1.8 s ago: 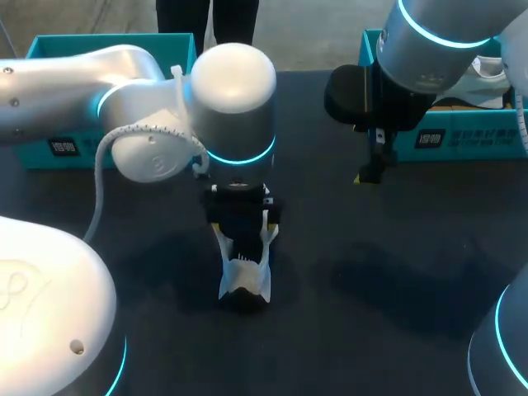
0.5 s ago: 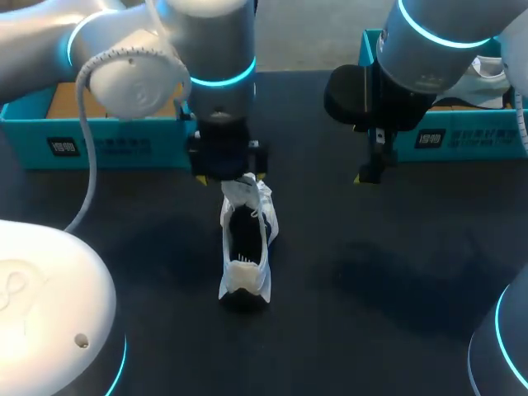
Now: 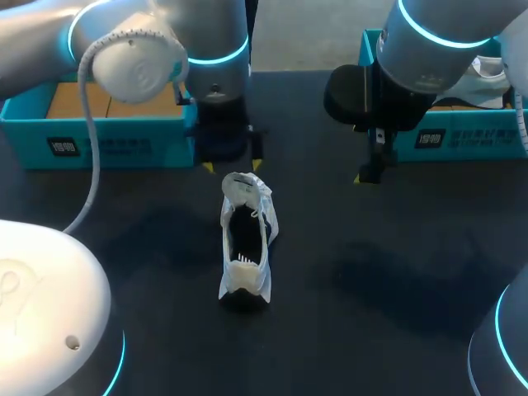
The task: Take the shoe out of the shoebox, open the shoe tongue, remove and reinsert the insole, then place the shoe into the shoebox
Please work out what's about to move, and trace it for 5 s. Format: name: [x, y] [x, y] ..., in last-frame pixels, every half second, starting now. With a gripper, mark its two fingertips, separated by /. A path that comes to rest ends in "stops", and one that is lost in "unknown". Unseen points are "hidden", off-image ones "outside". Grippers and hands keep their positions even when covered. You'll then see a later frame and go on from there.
robot's left gripper: [251, 166]/[215, 168] [242, 177]/[237, 177] [241, 196]/[238, 196] [244, 190]/[229, 190] [241, 199]/[225, 199] [242, 198]/[224, 199] [235, 190]/[217, 192] [243, 194]/[226, 198] [243, 205]/[227, 208] [247, 190]/[231, 192] [255, 201]/[240, 202]

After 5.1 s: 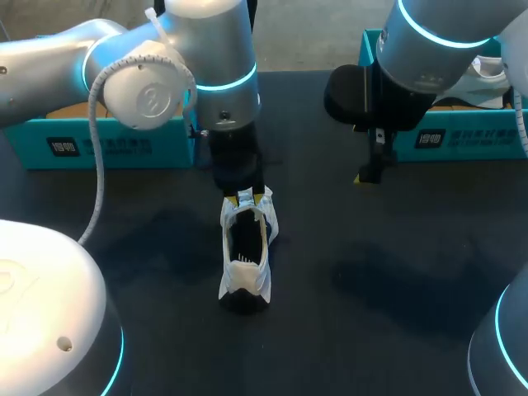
robot's left gripper: [254, 202]/[238, 204] [248, 204]/[233, 205] [250, 213]/[235, 213] [256, 206]/[241, 207] [254, 213]/[240, 213] [251, 220]/[238, 220] [260, 218]/[245, 218] [244, 194]/[226, 198] [248, 194]/[202, 207] [249, 187]/[209, 212] [229, 183]/[205, 219]

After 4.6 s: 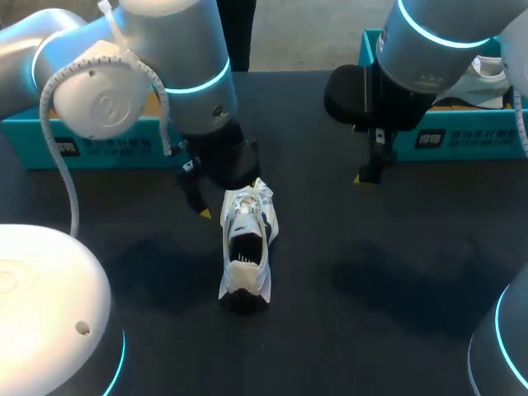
white sneaker with black markings: [247, 242] [247, 242] [247, 242] [247, 242] [247, 242] [247, 242] [247, 242] [246, 239] [243, 231] [234, 208] [222, 167]
robot's left gripper: [247, 186]/[209, 214] [226, 183]/[207, 220] [223, 182]/[214, 222] [240, 226]/[232, 270] [241, 248]/[236, 294] [238, 257]/[235, 301] [244, 266]/[243, 305] [243, 288]/[243, 301] [239, 291]/[238, 298] [228, 262]/[227, 270] [212, 227]/[210, 235]

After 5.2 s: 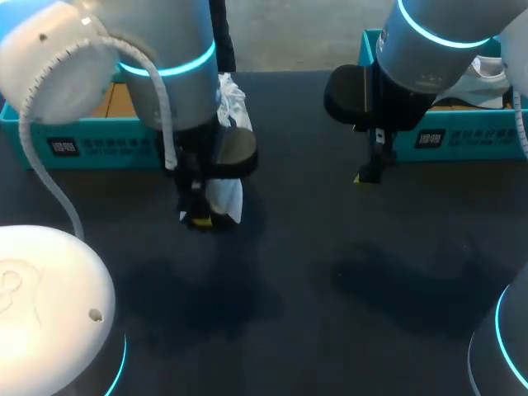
white sneaker with black markings: [217, 150] [213, 135] [209, 119] [205, 104] [173, 79] [140, 57] [100, 45] [59, 33] [38, 23] stops
robot's left gripper: [206, 215]/[204, 223] [202, 204]/[199, 212] [200, 204]/[198, 212] [182, 163]/[179, 170] [153, 123]/[150, 129] [113, 100]/[109, 105] [69, 87]/[65, 92] [32, 73]/[27, 78] [20, 65]/[16, 70] [25, 62]/[23, 67] [25, 65]/[22, 69]

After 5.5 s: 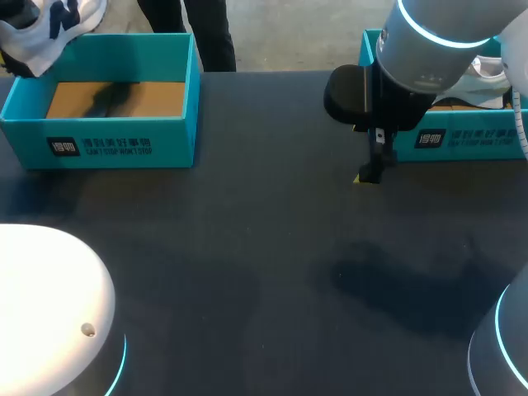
white sneaker with black markings: [50, 25] [61, 33] [73, 40] [79, 50] [86, 56] [94, 60] [101, 67] [109, 78] [114, 87] [115, 94] [112, 100]
robot's left gripper: [5, 55]/outside outside outside [1, 52]/outside [15, 59]/[7, 58] [25, 61]/[16, 60] [35, 70]/[27, 69] [44, 82]/[37, 82] [51, 91]/[44, 90] [54, 97]/[47, 96] [49, 101]/[42, 101]

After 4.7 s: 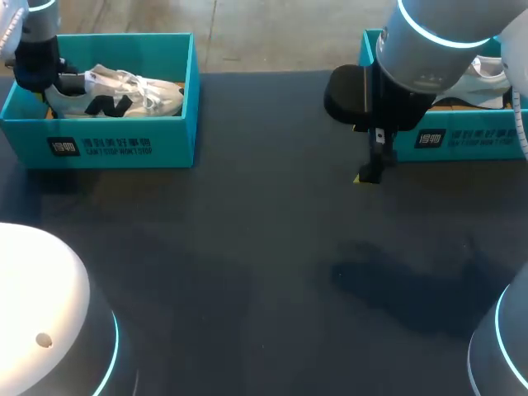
white sneaker with black markings: [114, 97] [110, 102] [107, 107] [107, 114] [108, 116] stops
robot's left gripper: [52, 100]/[45, 99] [47, 106]/[39, 105] [43, 113]/[36, 113] [44, 120]/[36, 120] [45, 127]/[38, 126] [56, 128]/[31, 124] [62, 110]/[22, 107] [60, 85]/[18, 91] [57, 84]/[16, 93] [68, 81]/[25, 87] [53, 83]/[6, 86]
robot's right gripper: [361, 181]/[360, 134] [361, 181]/[360, 134] [361, 181]/[360, 134] [361, 181]/[360, 134] [361, 181]/[360, 134] [361, 181]/[360, 134] [361, 181]/[360, 134] [361, 181]/[360, 134] [361, 181]/[360, 134] [401, 161]/[401, 117] [443, 128]/[442, 87]

